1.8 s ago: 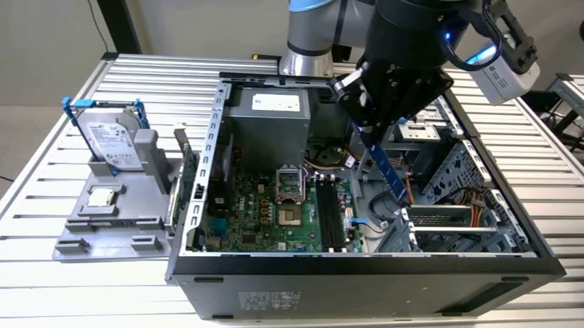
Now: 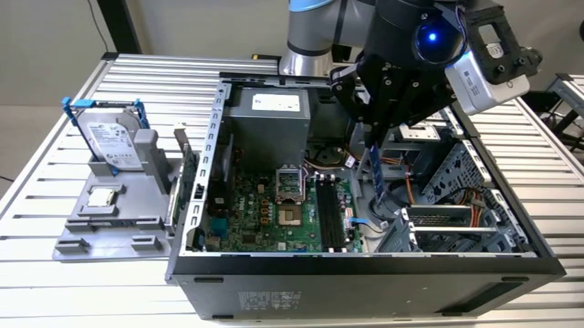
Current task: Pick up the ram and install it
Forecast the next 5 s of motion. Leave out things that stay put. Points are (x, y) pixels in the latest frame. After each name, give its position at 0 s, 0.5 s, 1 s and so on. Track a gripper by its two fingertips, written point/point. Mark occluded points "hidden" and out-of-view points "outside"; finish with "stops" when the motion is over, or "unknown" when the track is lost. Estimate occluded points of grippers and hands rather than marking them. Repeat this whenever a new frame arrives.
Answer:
blue RAM stick: (374, 158) (374, 160) (375, 163) (375, 165) (375, 167) (374, 168) (374, 170) (374, 171) (374, 172) (374, 175) (373, 178)
gripper: (372, 143)/(372, 143) (372, 144)/(372, 144) (374, 146)/(374, 146) (373, 151)/(373, 151) (372, 155)/(372, 155) (372, 155)/(372, 155) (372, 155)/(372, 155) (372, 156)/(372, 156) (371, 159)/(371, 159) (372, 164)/(372, 164) (373, 168)/(373, 168)

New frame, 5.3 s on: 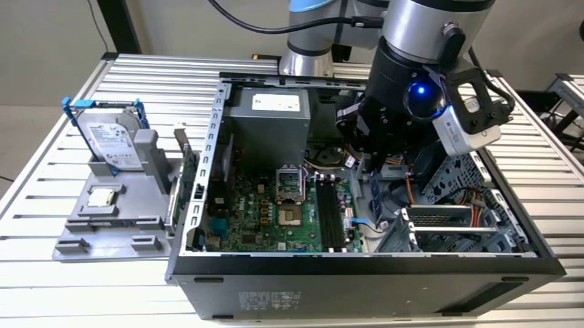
blue RAM stick: (373, 179) (369, 173) (365, 170) (362, 171) (358, 172) (357, 175) (356, 179) (349, 182) (348, 184) (346, 188) (345, 194)
gripper: (372, 169)/(372, 169) (368, 162)/(368, 162) (362, 155)/(362, 155) (359, 154)/(359, 154) (357, 158)/(357, 158) (356, 161)/(356, 161) (354, 164)/(354, 164) (347, 168)/(347, 168) (344, 171)/(344, 171) (344, 176)/(344, 176) (344, 182)/(344, 182)

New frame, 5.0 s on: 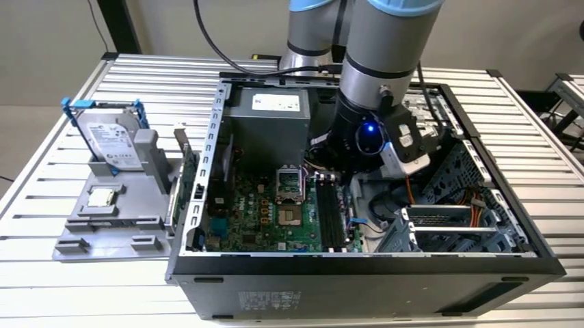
blue RAM stick: (345, 194) (344, 197) (343, 201) (343, 204) (342, 207) stops
gripper: (344, 182)/(344, 182) (343, 185)/(343, 185) (342, 189)/(342, 189) (341, 192)/(341, 192) stops

